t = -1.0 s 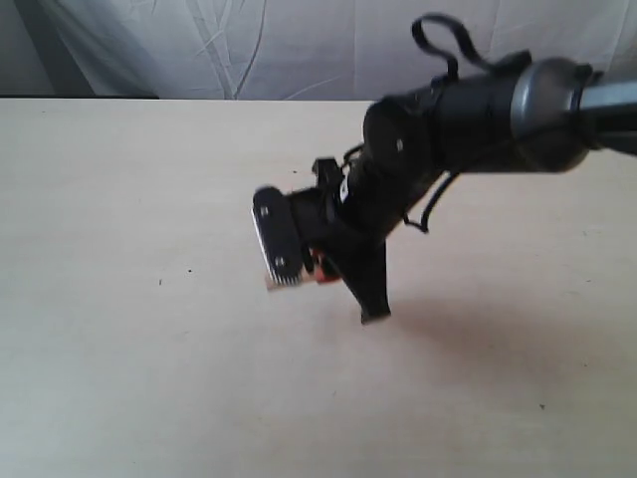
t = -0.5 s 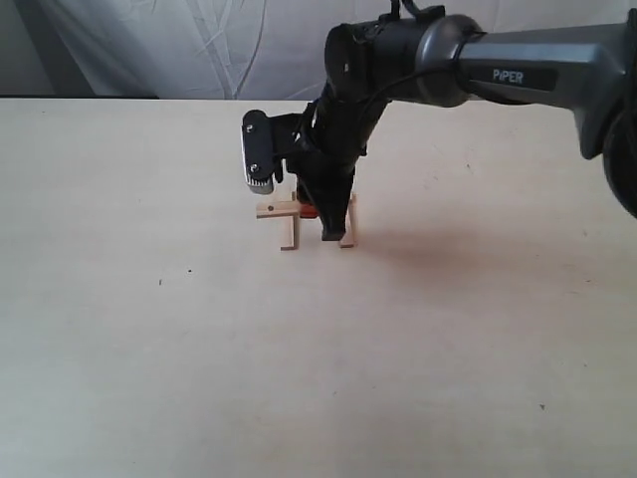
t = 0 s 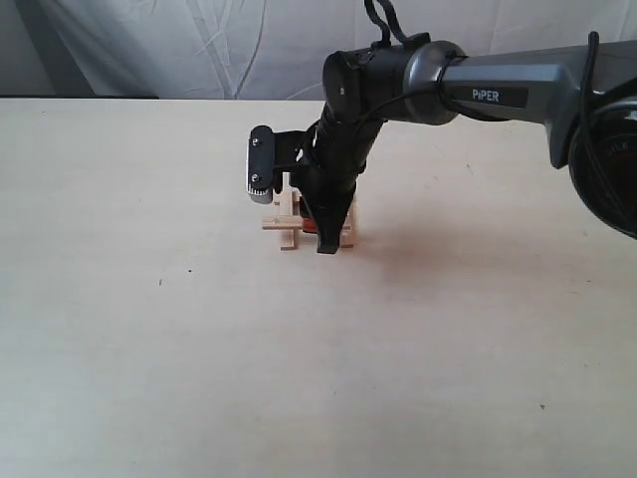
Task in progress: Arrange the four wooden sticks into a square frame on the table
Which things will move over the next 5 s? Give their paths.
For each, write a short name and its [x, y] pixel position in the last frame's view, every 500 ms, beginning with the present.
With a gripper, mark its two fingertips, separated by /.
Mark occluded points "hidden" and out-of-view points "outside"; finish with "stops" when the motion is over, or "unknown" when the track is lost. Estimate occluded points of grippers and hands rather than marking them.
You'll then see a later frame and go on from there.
light wooden stick: [307, 222] [316, 231] stops
robot's left gripper: outside outside outside outside [11, 242]/[12, 242] [9, 255]/[10, 255] stops
robot's right gripper: [309, 232]/[308, 216] [317, 236]/[317, 212] [317, 191]/[320, 186] [387, 187]/[388, 187] [535, 171]/[536, 171] [609, 172]/[609, 172] outside outside outside outside outside

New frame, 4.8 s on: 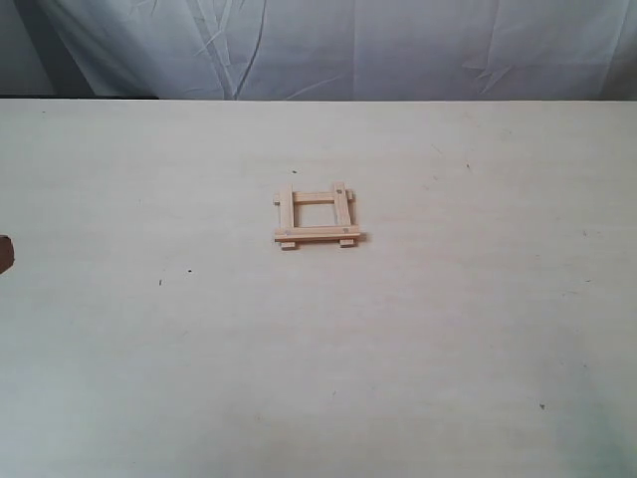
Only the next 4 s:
robot's left gripper: [9, 255]/[10, 255] [12, 262]/[13, 263] [7, 263]/[7, 264] outside outside outside outside stops

